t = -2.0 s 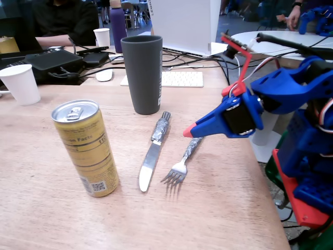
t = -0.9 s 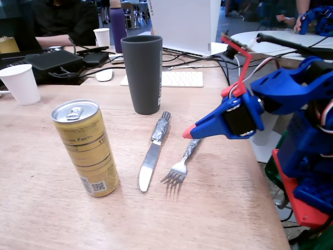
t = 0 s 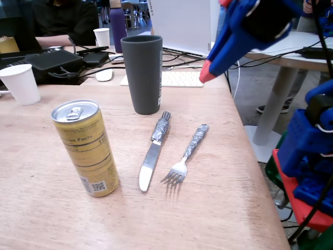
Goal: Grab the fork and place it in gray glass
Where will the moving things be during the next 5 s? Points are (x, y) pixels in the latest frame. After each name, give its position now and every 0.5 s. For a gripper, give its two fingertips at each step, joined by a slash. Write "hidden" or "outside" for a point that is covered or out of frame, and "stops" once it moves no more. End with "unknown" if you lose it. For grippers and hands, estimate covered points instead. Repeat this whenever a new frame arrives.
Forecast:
gripper: (201, 84)/(201, 84) (210, 86)/(210, 86) (220, 117)/(220, 117) (186, 153)/(186, 153) (194, 155)/(194, 155) (199, 142)/(199, 142) (188, 143)/(175, 128) (185, 151)/(172, 137) (190, 149)/(178, 136) (200, 157)/(187, 145) (203, 158)/(190, 148)

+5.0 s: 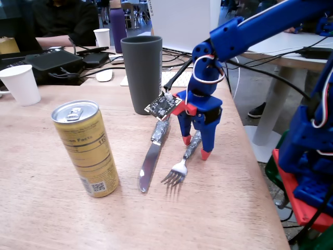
metal fork with taped handle: (186, 156) (185, 152) (186, 130) (184, 103) (170, 61) (156, 18) (149, 12) (142, 5) (137, 7) (133, 21) (135, 45)
gripper: (203, 158)/(190, 148) (204, 158)/(201, 156) (201, 141)/(198, 139) (192, 100)/(189, 97) (188, 68)/(186, 63) (139, 8)/(140, 4) outside outside outside (127, 17)/(130, 16) (125, 17)/(139, 14)

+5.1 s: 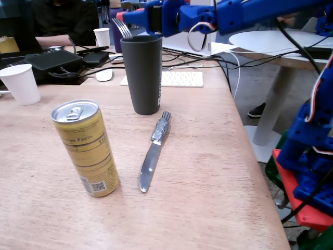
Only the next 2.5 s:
gripper: (125, 17)/(139, 14) (144, 1)/outside (158, 97)/(165, 86) (177, 145)/(178, 136) (179, 146)/(179, 146) (179, 145)/(179, 145)

